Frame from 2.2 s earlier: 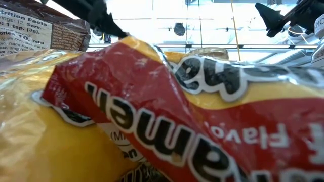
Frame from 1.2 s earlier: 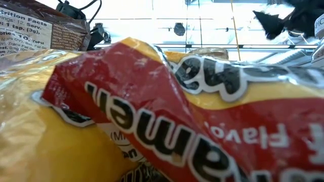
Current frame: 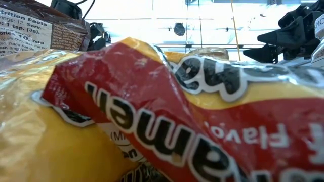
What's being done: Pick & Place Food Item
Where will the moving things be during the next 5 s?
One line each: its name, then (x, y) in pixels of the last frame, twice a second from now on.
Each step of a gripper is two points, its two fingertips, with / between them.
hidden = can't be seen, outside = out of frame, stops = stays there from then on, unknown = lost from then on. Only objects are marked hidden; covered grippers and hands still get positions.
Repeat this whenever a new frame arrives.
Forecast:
robot's left gripper: (127, 71)/(131, 69) (124, 43)/(110, 26) (127, 70)/(114, 56) (144, 87)/(133, 71) (141, 97)/(134, 85) (136, 78)/(136, 77) (126, 43)/(126, 42) (111, 74)/(111, 74) (106, 88)/(106, 88) (107, 81)/(109, 83) (117, 65)/(119, 59)

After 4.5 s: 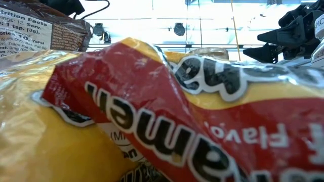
robot's left gripper: (107, 81)/(109, 83) (117, 65)/(119, 59) (112, 57)/(99, 38) (103, 56)/(79, 28) (116, 44)/(89, 18) (135, 32)/(119, 13) (120, 25)/(105, 8) (135, 66)/(116, 48) (141, 94)/(114, 72) (129, 61)/(104, 33) (83, 72)/(46, 38)

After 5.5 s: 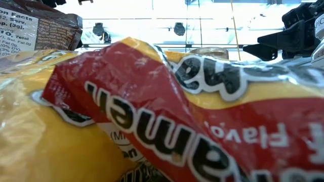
brown packet with nutrition label: (31, 29) (33, 37) (47, 39) (110, 31) (161, 40) (180, 52) (181, 50) (185, 44) (186, 42) (186, 43) (184, 47)
robot's left gripper: (87, 73)/(61, 39) (84, 84)/(67, 60) (80, 64)/(79, 63) (124, 28)/(124, 28) (165, 32)/(165, 32) (182, 45)/(182, 45) (184, 42)/(184, 42) (186, 37)/(186, 37) (187, 34)/(187, 34) (186, 35)/(186, 35) (185, 39)/(185, 39)
robot's right gripper: (256, 46)/(246, 50) (256, 46)/(246, 50) (256, 46)/(246, 50) (253, 50)/(246, 44) outside outside/(253, 13) (249, 15)/(244, 38) (247, 20)/(245, 41) (241, 17)/(243, 36) (200, 11)/(205, 25) (187, 29)/(191, 39)

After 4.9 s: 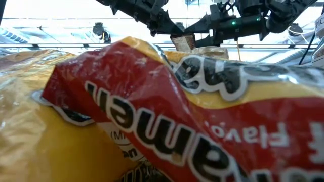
robot's left gripper: (185, 38)/(185, 38) (185, 39)/(185, 39) (168, 23)/(168, 22) (161, 37)/(162, 36) (161, 38)/(162, 37) (161, 37)/(161, 36) outside outside (104, 26)/(102, 5) outside outside
robot's right gripper: (186, 29)/(192, 39) (188, 32)/(189, 36) (188, 34)/(188, 34) (174, 67)/(174, 67) (172, 79)/(172, 79) (169, 76)/(175, 77) (185, 36)/(190, 41) outside/(206, 9) outside/(208, 3) outside/(207, 5) outside/(207, 6)

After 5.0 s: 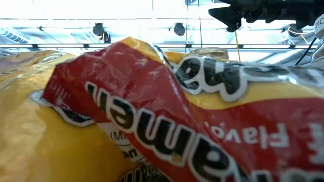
small colourful wrapped snack: hidden hidden hidden hidden hidden (95, 46) (126, 44) (157, 46) (156, 43) (165, 38) hidden
robot's left gripper: outside outside outside outside outside (48, 103)/(53, 97) (154, 56)/(155, 51) (159, 56)/(160, 54) (161, 53)/(162, 49) (165, 39)/(167, 29) (177, 11)/outside
robot's right gripper: outside/(207, 6) outside/(207, 6) outside/(207, 6) outside/(207, 6) outside/(207, 6) outside/(207, 6) (193, 26)/(193, 32) (164, 41)/(167, 44) (159, 43)/(161, 44) (170, 37)/(171, 39) (199, 19)/(199, 19)

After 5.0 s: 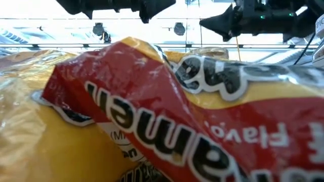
robot's left gripper: (177, 11)/outside (176, 15)/outside (173, 40)/(169, 24) (172, 65)/(169, 55) (172, 75)/(170, 68) (169, 60)/(167, 47) (139, 70)/(124, 46) (133, 93)/(117, 75) (135, 99)/(124, 89) (133, 106)/(121, 95) (127, 92)/(127, 92)
robot's right gripper: (199, 19)/(199, 19) (202, 22)/(202, 22) (207, 25)/(207, 29) (206, 25)/(206, 31) (206, 27)/(206, 33) (207, 28)/(206, 34) (207, 29)/(206, 34) (206, 27)/(206, 33) (207, 29)/(206, 34) stops

